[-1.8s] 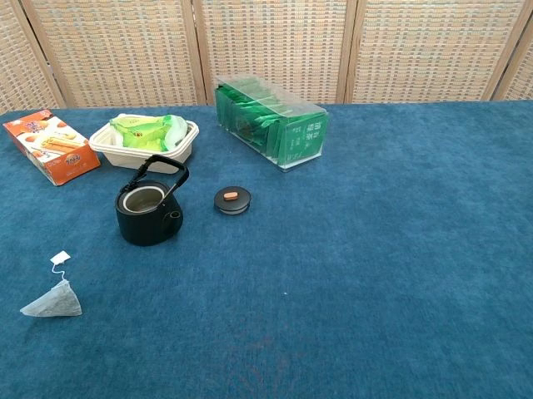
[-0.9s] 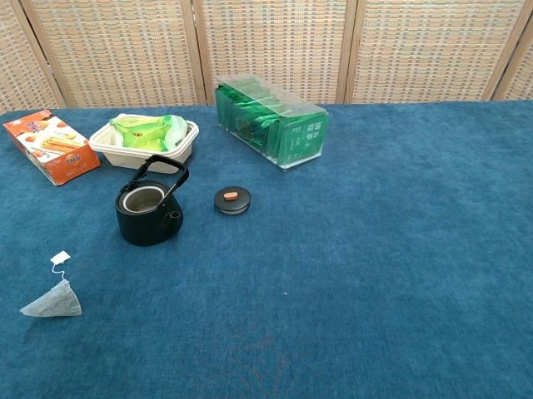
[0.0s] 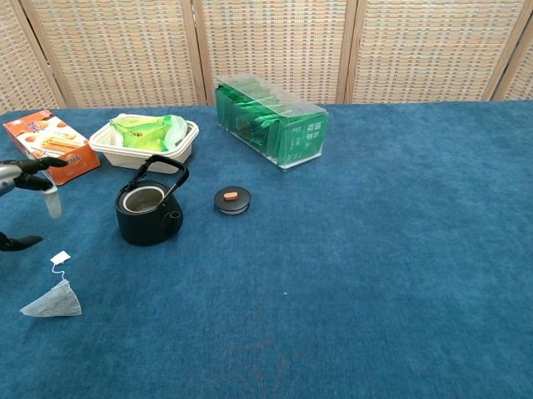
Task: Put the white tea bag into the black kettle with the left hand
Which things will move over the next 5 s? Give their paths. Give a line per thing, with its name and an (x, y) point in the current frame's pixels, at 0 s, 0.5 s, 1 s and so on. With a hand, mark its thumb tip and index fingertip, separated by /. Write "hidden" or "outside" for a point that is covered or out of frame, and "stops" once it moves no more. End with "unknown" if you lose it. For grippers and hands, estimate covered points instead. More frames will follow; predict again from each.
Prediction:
white tea bag: (57, 301) (57, 301) (57, 301) (57, 301) (57, 301) (57, 301) (57, 301) (57, 301) (72, 280) (91, 226) (140, 195)
left robot hand: (41, 239)/(57, 216) (48, 258)/(59, 239) (54, 265)/(64, 247) (56, 265)/(65, 249) (59, 265)/(62, 254) (62, 265)/(58, 258) (63, 263)/(56, 257) (63, 250)/(55, 245) (64, 189)/(55, 185) (74, 128)/(63, 123) (99, 96)/(88, 90)

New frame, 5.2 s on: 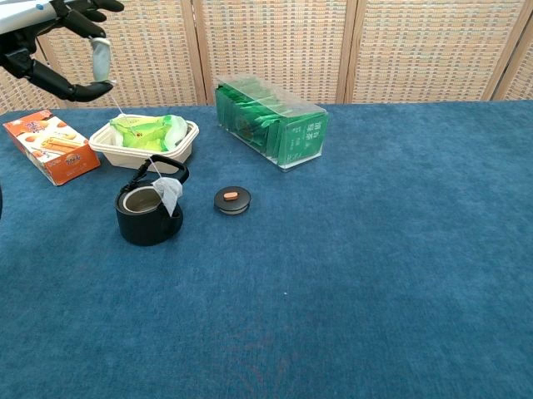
white tea bag: (168, 193) (167, 194) (139, 187) (139, 194) (139, 196) stops
left robot hand: (112, 86)/(101, 80) (112, 84)/(101, 79) (91, 82)/(81, 76) (82, 122)/(72, 117) (56, 171)/(47, 166) (32, 213)/(22, 209) (14, 244)/(42, 202) (17, 242)/(61, 180) (35, 198)/(82, 159) (47, 167)/(96, 166) (63, 182)/(107, 194)

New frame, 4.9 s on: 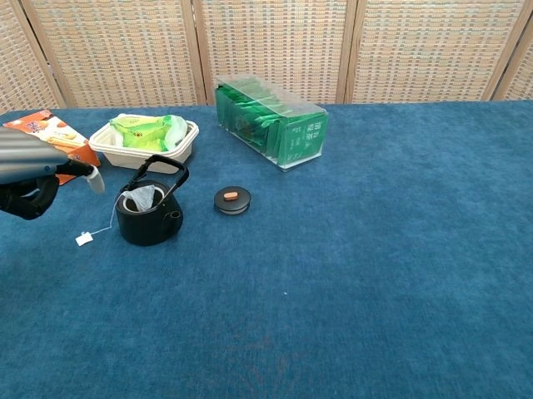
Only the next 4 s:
white tea bag: (141, 198) (143, 198) (148, 199) (149, 205) stops
left robot hand: (55, 180)/(101, 192) (85, 188)/(126, 200) (110, 188)/(146, 201) (112, 196)/(144, 207) (105, 180)/(143, 193) (112, 174)/(152, 185) (76, 133)/(124, 140) (0, 121)/(37, 118) outside

